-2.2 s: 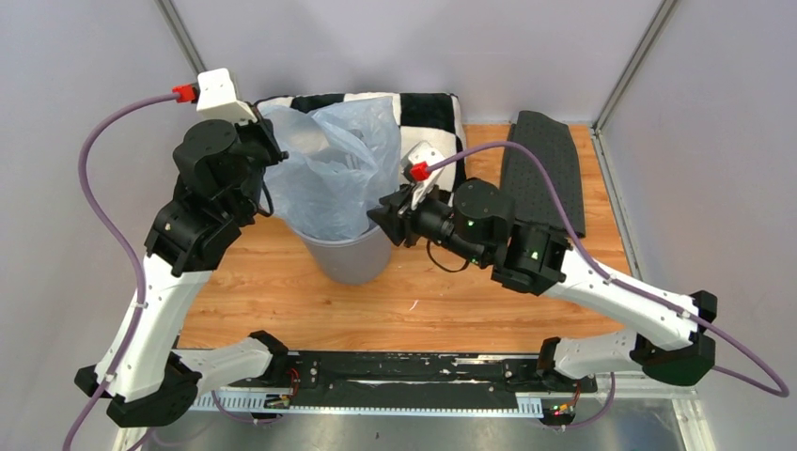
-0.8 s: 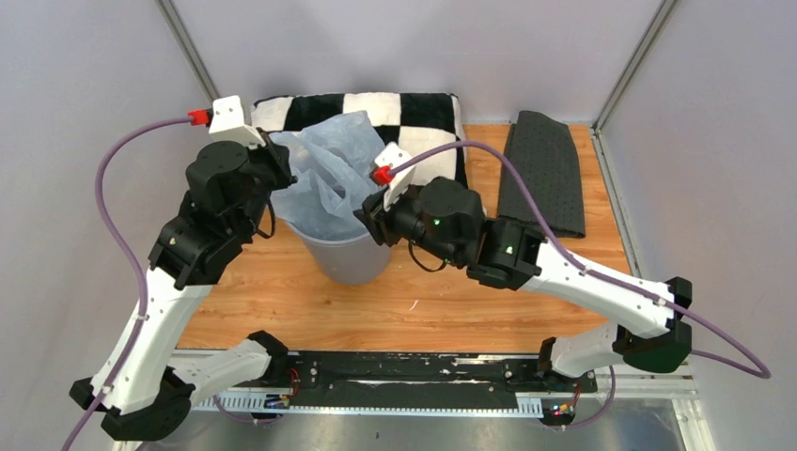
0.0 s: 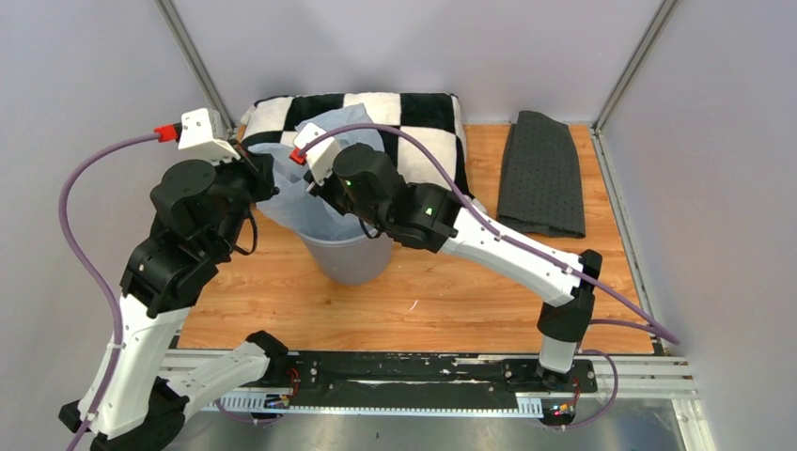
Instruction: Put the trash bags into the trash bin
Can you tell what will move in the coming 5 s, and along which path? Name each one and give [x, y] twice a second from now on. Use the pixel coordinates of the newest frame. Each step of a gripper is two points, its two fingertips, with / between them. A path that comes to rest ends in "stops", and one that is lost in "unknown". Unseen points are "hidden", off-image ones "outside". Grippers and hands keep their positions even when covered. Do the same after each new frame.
translucent blue trash bag: [325, 179] [325, 179] [325, 182] [325, 184] [329, 192] [333, 198] [331, 200] [329, 202] [329, 203] [329, 194] [328, 194]
robot's left gripper: [269, 154]/[270, 154] [269, 154]/[269, 154] [269, 152]/[269, 152] [265, 151]/[265, 151] [291, 169]/[291, 169] [281, 177]/[282, 177] [279, 184]/[279, 184] [278, 186]/[278, 186] [276, 189]/[277, 189] [261, 204]/[262, 203] [260, 214]/[260, 214]
robot's right gripper: [321, 181]/[325, 176] [326, 195]/[333, 185] [307, 209]/[316, 194] [323, 198]/[331, 186] [342, 219]/[348, 210] [335, 193]/[344, 179] [319, 198]/[327, 185] [318, 200]/[327, 187] [326, 190]/[326, 190] [364, 163]/[364, 163] [380, 181]/[384, 179]

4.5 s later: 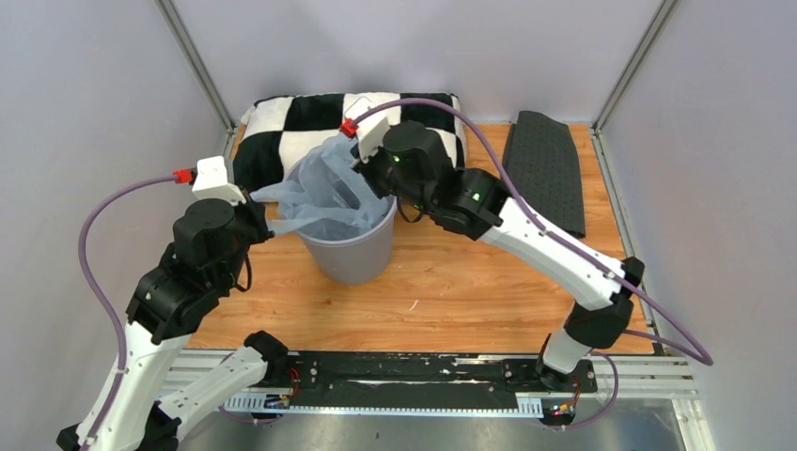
robot's left gripper: [262, 203]/[262, 203] [259, 214]/[260, 214] [260, 214]/[261, 214] [261, 215]/[262, 214] [262, 215]/[262, 215] [263, 215]/[263, 215] [259, 226]/[260, 226] [257, 245]/[257, 245] [264, 252]/[264, 252] [268, 251]/[269, 251] [275, 252]/[275, 251]
robot's right gripper: [361, 163]/[361, 163] [384, 181]/[386, 179] [326, 196]/[336, 184] [323, 203]/[332, 189] [322, 204]/[331, 190] [332, 191]/[332, 191] [386, 180]/[386, 180] [421, 210]/[421, 210] [426, 213]/[426, 213] [420, 208]/[420, 208] [417, 206]/[417, 206]

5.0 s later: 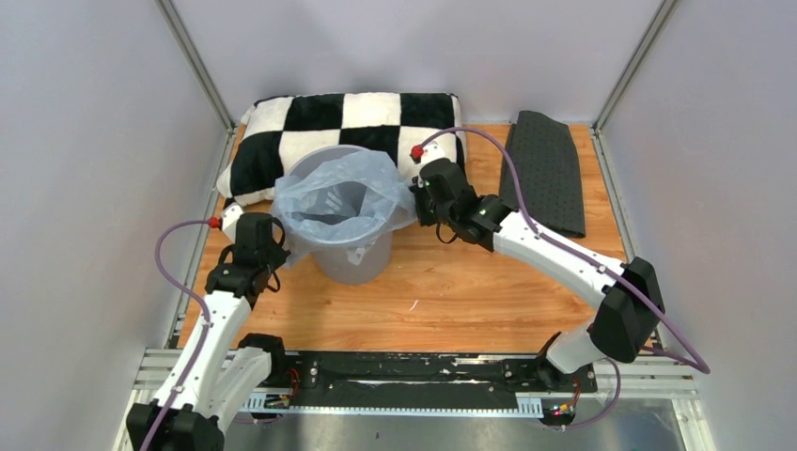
robot's left gripper: [276, 252]/[276, 252] [269, 240]/[283, 229] [256, 239]/[277, 225] [252, 232]/[272, 220] [243, 216]/[271, 204] [252, 209]/[264, 204] [254, 200]/[273, 198] [277, 178]/[297, 180] [280, 180]/[301, 184] [282, 184]/[300, 187] [286, 171]/[286, 171]
robot's right gripper: [418, 206]/[418, 206] [418, 200]/[422, 198] [426, 195]/[437, 191] [395, 208]/[410, 194] [393, 198]/[405, 188] [397, 181]/[397, 181] [392, 166]/[392, 166] [387, 158]/[387, 158] [385, 151]/[385, 151] [385, 147]/[385, 147] [388, 145]/[388, 145]

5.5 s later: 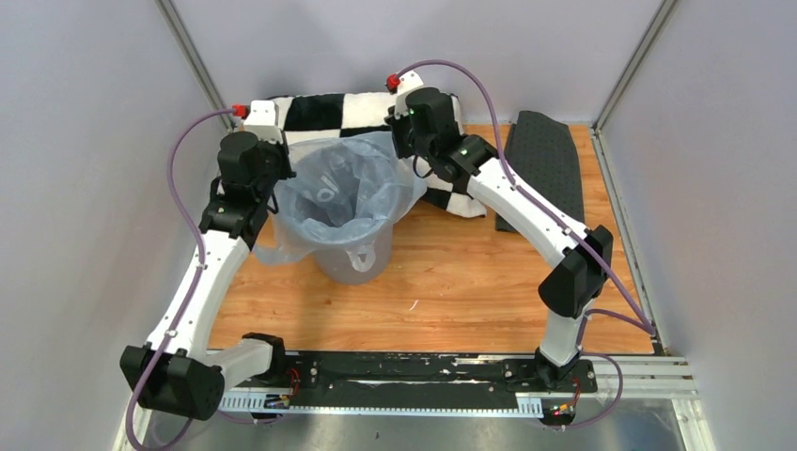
translucent blue trash bag: [340, 196] [340, 198] [340, 202] [340, 203] [349, 198] [361, 195] [369, 195] stops
gray trash bin: [344, 213] [344, 213] [344, 213] [344, 213] [350, 210] [361, 208] [369, 208] stops
robot's left gripper: [285, 147]/[286, 147] [289, 146]/[289, 146] [274, 147]/[293, 143] [230, 173]/[246, 164] [272, 206]/[280, 201] [306, 210]/[320, 204] [262, 209]/[287, 199] [278, 229]/[302, 217] [306, 235]/[320, 224] [307, 230]/[322, 217] [317, 227]/[317, 227]
robot's right gripper: [394, 135]/[394, 135] [392, 140]/[392, 140] [393, 164]/[393, 164] [396, 172]/[396, 172] [399, 180]/[399, 180] [428, 186]/[428, 186] [453, 182]/[467, 182] [438, 196]/[452, 195] [442, 205]/[442, 205] [442, 205]/[442, 205] [447, 213]/[447, 213]

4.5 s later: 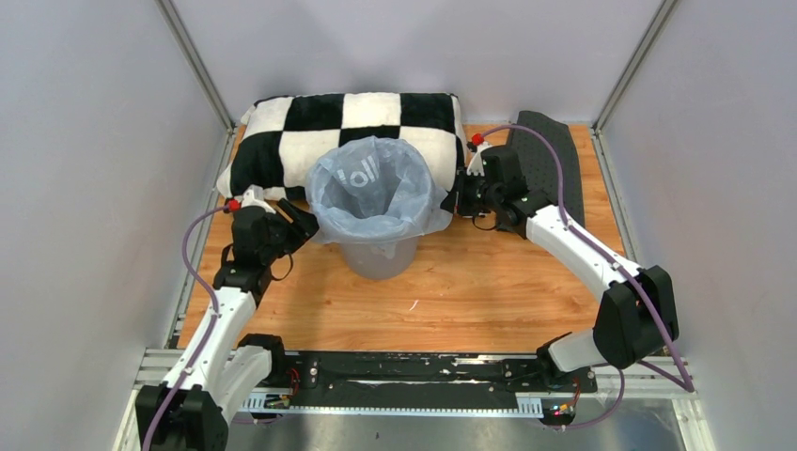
robot's left gripper: [308, 230]/[322, 218] [316, 228]/[316, 228] [304, 246]/[304, 245] [301, 248]/[301, 248] [303, 245]/[303, 245] [304, 246]/[305, 246] [304, 245]/[305, 245] [304, 244]/[305, 244] [305, 245]/[306, 244] [300, 241]/[308, 236] [298, 239]/[307, 234]
robot's right gripper: [442, 205]/[442, 205] [448, 216]/[448, 216] [454, 232]/[454, 232] [455, 234]/[461, 234] [459, 189]/[486, 188] [403, 160]/[434, 148] [365, 193]/[390, 177] [373, 220]/[392, 206] [378, 232]/[395, 219] [382, 235]/[399, 224] [383, 243]/[403, 229]

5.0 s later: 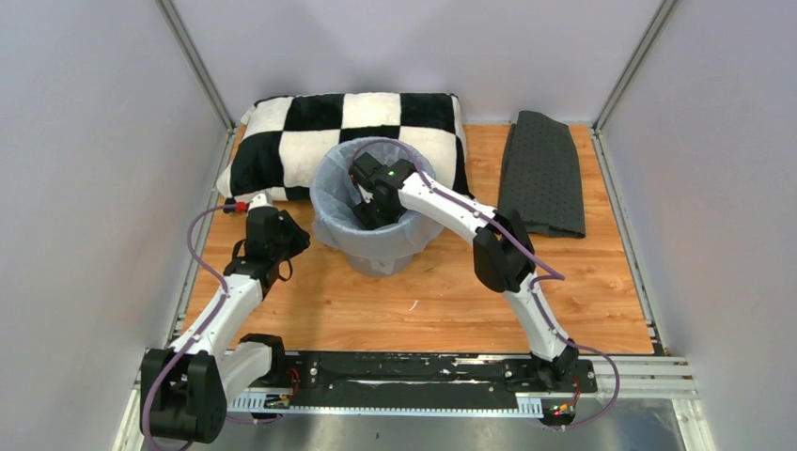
translucent blue trash bag: [375, 202] [373, 197] [372, 194] [377, 192] [377, 193] [375, 191] stops
robot's left gripper: [298, 239]/[307, 234] [299, 239]/[308, 233] [298, 235]/[307, 230] [297, 232]/[306, 227] [298, 232]/[307, 226] [297, 231]/[307, 226] [297, 230]/[306, 225] [296, 227]/[306, 222] [282, 196]/[295, 189] [304, 183]/[318, 177] [316, 190]/[328, 185]
robot's right gripper: [383, 243]/[402, 229] [384, 247]/[406, 230] [386, 250]/[409, 233] [389, 256]/[412, 238] [391, 258]/[413, 239] [392, 254]/[414, 233] [390, 245]/[413, 224] [389, 237]/[412, 216] [385, 243]/[408, 223] stops

